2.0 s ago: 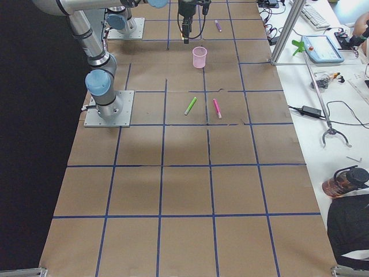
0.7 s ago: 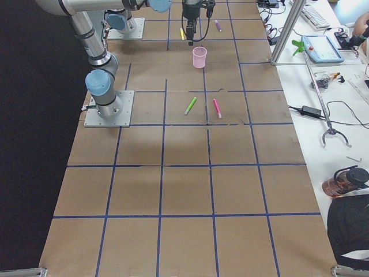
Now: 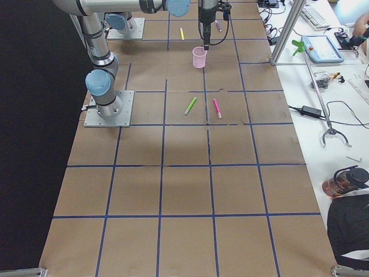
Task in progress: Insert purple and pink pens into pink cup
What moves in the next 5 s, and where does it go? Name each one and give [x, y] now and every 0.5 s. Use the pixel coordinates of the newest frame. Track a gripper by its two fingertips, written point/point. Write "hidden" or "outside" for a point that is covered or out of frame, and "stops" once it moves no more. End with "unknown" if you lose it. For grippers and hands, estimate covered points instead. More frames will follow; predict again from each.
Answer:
robot's left gripper: outside outside outside [220, 9]/[208, 11] [223, 25]/[211, 25] [225, 27]/[213, 27] [225, 27]/[213, 29] [224, 29]/[213, 31] [222, 31]/[214, 31] [220, 30]/[217, 31] [221, 27]/[218, 28]
robot's right gripper: [206, 39]/[207, 50] [217, 54]/[226, 64] [214, 75]/[230, 81] [207, 90]/[223, 95] [209, 100]/[224, 102] [210, 104]/[225, 106] [210, 106]/[225, 108] stops

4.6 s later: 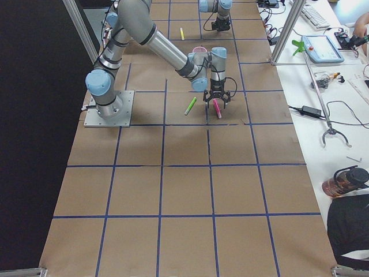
pink pen: [217, 109] [217, 109] [217, 109] [219, 106] [220, 103] [220, 93] [218, 80] [217, 68] [214, 58] [211, 52] [210, 49]
purple pen: [218, 26] [218, 24] [218, 23] [214, 27] [209, 31] [206, 38] [204, 47] [201, 56] stops
robot's left gripper: [220, 30]/[217, 31] [221, 26]/[218, 27] [220, 26]/[217, 27] [216, 24]/[214, 26] [214, 27]/[211, 29] [214, 36]/[211, 38] [210, 44]/[207, 46] [210, 47]/[207, 49] [214, 42]/[204, 48] [214, 27]/[204, 33] [209, 4]/[203, 10]
robot's right gripper: [209, 108]/[223, 109] [209, 108]/[223, 109] [211, 109]/[220, 110] [214, 110]/[217, 110] [217, 107]/[220, 106] [222, 95]/[225, 95] [219, 84]/[222, 83] [216, 69]/[219, 69] [211, 58]/[215, 58] [210, 53]/[213, 54] [209, 51]/[212, 52]

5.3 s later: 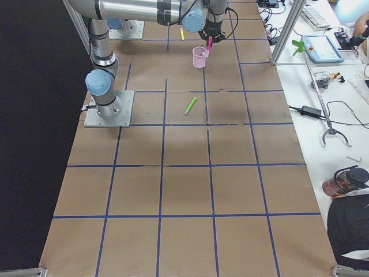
pink pen: [209, 47] [206, 41] [204, 40] [203, 42] [202, 45] [201, 49] [200, 53] stops
robot's right gripper: [207, 46]/[210, 46] [205, 39]/[208, 40] [204, 34]/[206, 35] [199, 40]/[201, 40] [199, 45]/[201, 46] [199, 46]/[202, 47] [198, 40]/[208, 46] [201, 32]/[212, 40] [205, 35]/[211, 48] [201, 37]/[200, 49] [200, 30]/[195, 42]

